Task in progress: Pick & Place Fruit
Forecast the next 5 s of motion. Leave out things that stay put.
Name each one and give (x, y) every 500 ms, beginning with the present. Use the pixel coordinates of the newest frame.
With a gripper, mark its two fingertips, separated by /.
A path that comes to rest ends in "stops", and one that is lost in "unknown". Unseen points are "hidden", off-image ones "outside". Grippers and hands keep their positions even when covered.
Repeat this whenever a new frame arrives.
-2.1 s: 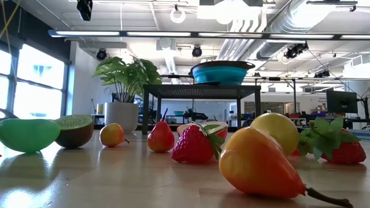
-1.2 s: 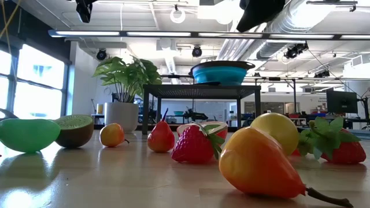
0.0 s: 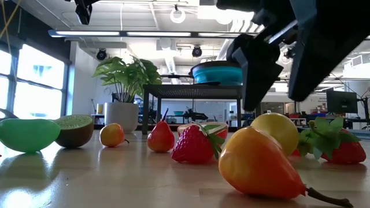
yellow lemon: (274, 135) (274, 135) (274, 135) (274, 135) (275, 135) (274, 135) (263, 117) (237, 73) (211, 29) (200, 13) (202, 24)
robot's right gripper: (289, 103)/(249, 112) (291, 123)/(251, 123) (283, 138)/(245, 133) (293, 150)/(249, 140) (291, 153)/(247, 144) (287, 153)/(253, 146) (283, 152)/(253, 145) (249, 88)/(231, 95) (198, 20)/(201, 31) (190, 8)/(199, 16) (192, 27)/(202, 31)

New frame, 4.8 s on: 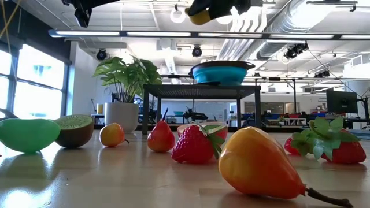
yellow lemon: (199, 14) (206, 39) (213, 54) hidden hidden hidden hidden hidden hidden hidden hidden
robot's left gripper: outside outside (120, 2)/(120, 2) (120, 3)/(120, 3) (120, 3)/(120, 3) (120, 3)/(120, 3) (120, 4)/(120, 4) (120, 4)/(120, 4) (120, 4)/(120, 4) (118, 12)/(118, 12) (118, 12)/(118, 12)
robot's right gripper: (190, 15)/(200, 20) (197, 42)/(206, 45) (207, 54)/(216, 57) (212, 60)/(221, 63) (212, 60)/(223, 63) (209, 55)/(219, 59) (212, 12)/(218, 18) outside outside outside outside

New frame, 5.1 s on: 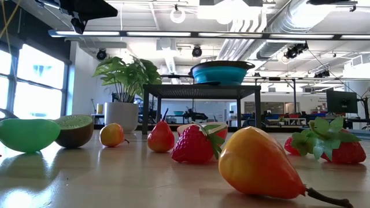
robot's right gripper: outside outside/(348, 11) outside outside outside outside outside outside outside outside outside

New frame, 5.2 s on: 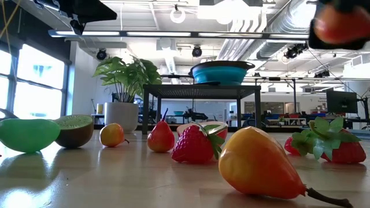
small red-orange fruit: (342, 24) hidden hidden hidden (198, 21) (212, 41) (220, 53) hidden hidden hidden hidden
robot's left gripper: (117, 16)/(117, 16) (117, 16)/(117, 16) (117, 15)/(117, 15) (117, 16)/(117, 16) (118, 19)/(118, 19) (116, 23)/(116, 23) stops
robot's right gripper: (343, 19)/(334, 46) outside/(249, 1) outside outside (191, 17)/(195, 23) (203, 32)/(207, 35) (222, 59)/(226, 60) (227, 63)/(231, 64) (226, 63)/(231, 64) (226, 54)/(232, 55) (225, 21)/(229, 25)

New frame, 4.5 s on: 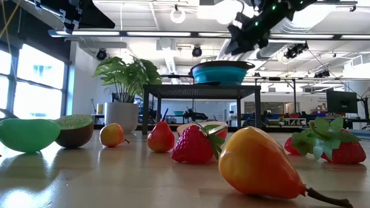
robot's right gripper: (226, 54)/(232, 55) (225, 21)/(229, 25) outside/(219, 8) outside outside outside outside outside outside outside/(281, 14) outside/(324, 27)

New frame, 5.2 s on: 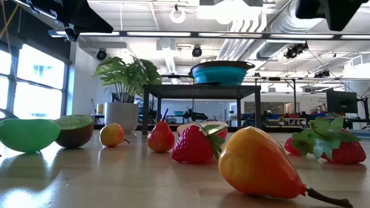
large leafy strawberry: (338, 144) (338, 144) (338, 144) (338, 144) (338, 144) (342, 144) (345, 145) (350, 107) hidden hidden (190, 7)
robot's right gripper: (363, 5)/(342, 30) (321, 23)/(309, 37) (330, 17)/(307, 45) (361, 107)/(326, 106) (367, 148)/(325, 134) outside/(340, 159) outside/(344, 162) outside/(359, 158) outside/(224, 10) outside/(186, 2) (173, 4)/(180, 13)

